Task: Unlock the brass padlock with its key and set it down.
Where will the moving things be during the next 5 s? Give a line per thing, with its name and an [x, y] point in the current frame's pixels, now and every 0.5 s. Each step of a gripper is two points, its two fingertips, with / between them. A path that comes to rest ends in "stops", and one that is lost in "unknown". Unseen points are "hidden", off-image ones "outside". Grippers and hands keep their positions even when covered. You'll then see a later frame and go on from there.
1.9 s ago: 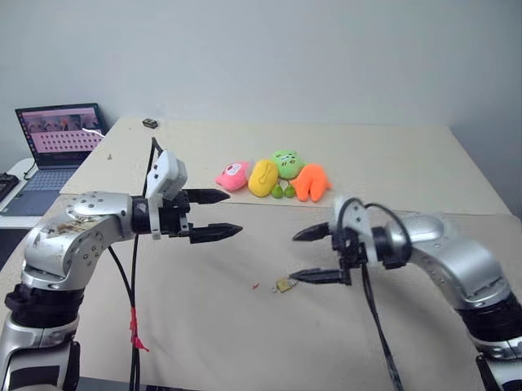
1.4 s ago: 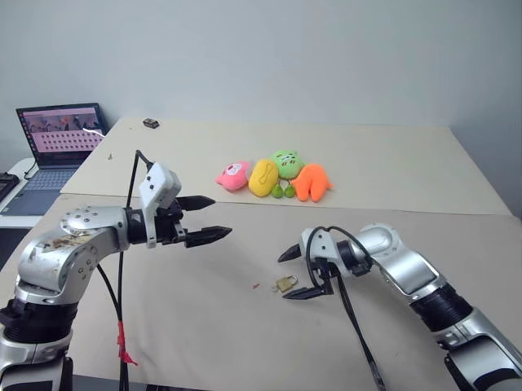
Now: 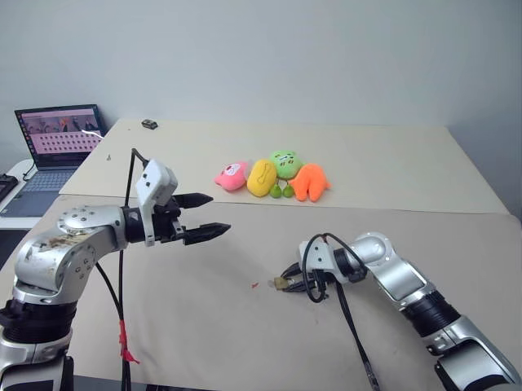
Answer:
brass padlock: [283, 283] [288, 236] [285, 232] [284, 237] [286, 238] [287, 238] stops
small silver key: [272, 283] [276, 235] [272, 232] [271, 237] stops
left gripper: [214, 199]/[231, 226] [243, 235]/[257, 243] [272, 245]/[281, 245] [275, 244]/[283, 243] [275, 241]/[279, 240] [275, 240]/[277, 238] [275, 239]/[278, 237] [277, 239]/[279, 238] [278, 240]/[279, 240] [276, 243]/[277, 245] [272, 245]/[277, 246]
right gripper: [281, 277]/[282, 290] [287, 229]/[286, 243] [284, 226]/[284, 240] [283, 231]/[283, 246] stops

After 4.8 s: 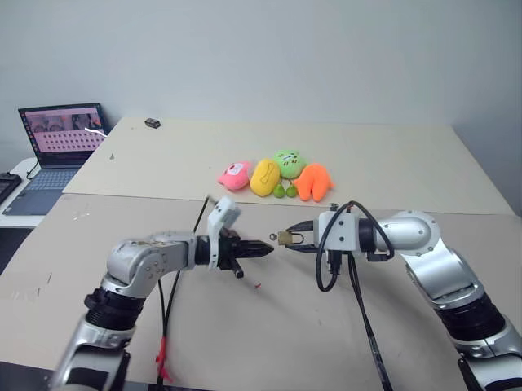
brass padlock: [289, 238] [291, 241] [290, 240] [289, 239] [289, 239] [287, 238] [286, 233] [288, 231] [289, 229] stops
small silver key: [274, 237] [277, 239] [275, 237] hidden hidden [272, 237] [270, 231] [272, 229] [274, 226] stops
left gripper: [272, 247]/[274, 249] [272, 242]/[281, 241] [282, 244]/[292, 243] [288, 243]/[296, 242] [291, 242]/[295, 240] [289, 242]/[292, 241] [287, 237]/[290, 235] [290, 235]/[293, 233] [291, 232]/[294, 231] stops
right gripper: [285, 231]/[285, 246] [288, 234]/[287, 249] [287, 232]/[287, 248] [285, 232]/[286, 248] [285, 232]/[285, 249] [285, 232]/[284, 252] [289, 223]/[285, 258] [303, 222]/[299, 233] [300, 222]/[298, 228] [298, 223]/[297, 225] [299, 230]/[298, 232]

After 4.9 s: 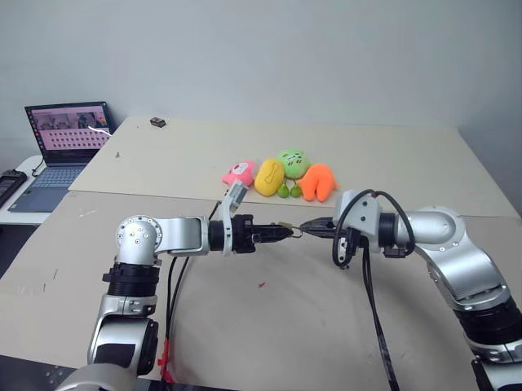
brass padlock: [289, 228] [296, 221] [298, 220] [298, 219] [300, 219] [300, 219] [299, 221] [300, 222] [303, 231] [299, 239] [300, 255]
small silver key: [274, 224] [280, 218] [281, 216] [282, 215] [283, 216] [283, 215] [282, 217] [283, 218] [286, 226] [283, 234] [285, 249]
left gripper: [291, 232]/[294, 231] [299, 225]/[301, 224] [300, 223]/[302, 223] [301, 223]/[303, 222] [302, 223]/[305, 222] [302, 223]/[305, 222] [301, 225]/[304, 224] [302, 226]/[305, 225] [304, 235]/[307, 235] [300, 243]/[302, 244] [300, 257]/[301, 261]
right gripper: [300, 226]/[299, 228] [297, 245]/[295, 247] [299, 236]/[298, 238] [302, 225]/[300, 227] [307, 228]/[305, 230] [312, 227]/[311, 229] [316, 226]/[313, 233] [316, 208]/[310, 232] [316, 209]/[309, 232] [317, 243]/[316, 266] [316, 239]/[314, 261]

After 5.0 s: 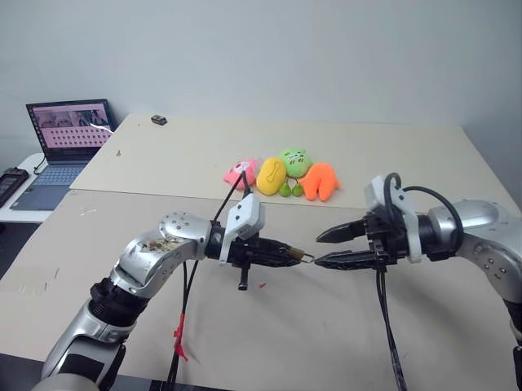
brass padlock: [300, 255] [302, 259] [303, 258] [301, 249] [300, 239] [300, 197] [296, 181] [289, 193] [288, 199] stops
small silver key: [285, 249] [286, 253] [287, 252] [285, 244] [284, 235] [285, 198] [283, 183] [276, 196] [274, 202] stops
left gripper: [300, 257]/[301, 261] [302, 261]/[303, 265] [302, 259]/[303, 263] [291, 243]/[294, 253] [277, 222]/[284, 240] [265, 205]/[274, 220] [266, 199]/[277, 213] [273, 199]/[283, 213] [281, 204]/[286, 209] [283, 206]/[286, 210] [280, 203]/[289, 215]
right gripper: [316, 239]/[314, 261] [312, 245]/[310, 266] [309, 260]/[308, 263] [308, 251]/[308, 254] [308, 240]/[307, 243] [310, 192]/[309, 195] [307, 172]/[306, 175] [299, 184]/[298, 188] [295, 191]/[294, 195] stops

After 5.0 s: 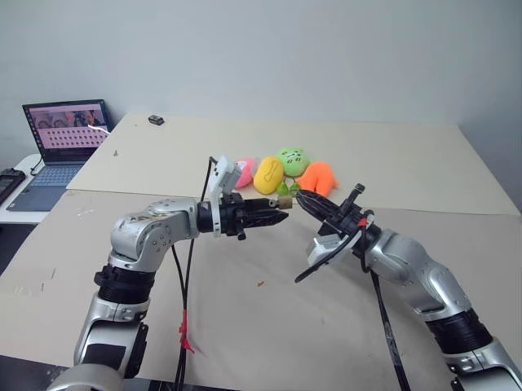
brass padlock: [288, 200] [285, 203] [285, 204] [286, 205] [286, 206] [285, 222] [284, 238] [287, 245] [285, 255] [280, 260] [272, 257]
small silver key: [274, 204] hidden hidden hidden hidden hidden hidden hidden hidden hidden [260, 261]
left gripper: [280, 203]/[289, 215] [281, 202]/[288, 210] [282, 205]/[285, 209] [283, 206]/[286, 210] [283, 208]/[286, 211] [282, 223]/[284, 227] [280, 239]/[283, 243] [285, 245]/[287, 247] [285, 254]/[287, 254] [280, 262]/[283, 261] [222, 234]/[227, 234]
right gripper: [298, 191]/[296, 195] [294, 195]/[293, 199] [294, 195]/[292, 199] [299, 191]/[294, 201] [305, 187]/[297, 204] [309, 200]/[304, 211] [312, 214]/[310, 218] [317, 216]/[315, 218] [319, 212]/[316, 214] [319, 211]/[316, 213] [316, 218]/[313, 220]

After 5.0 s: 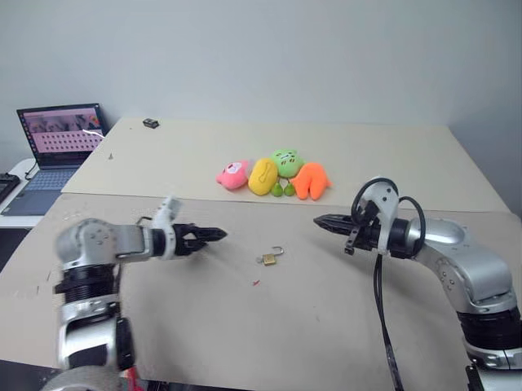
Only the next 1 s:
left gripper: [222, 234]/[227, 234] [211, 223]/[220, 233] [215, 210]/[231, 232]
right gripper: [316, 218]/[313, 220] [333, 227]/[327, 232] [353, 231]/[343, 241]

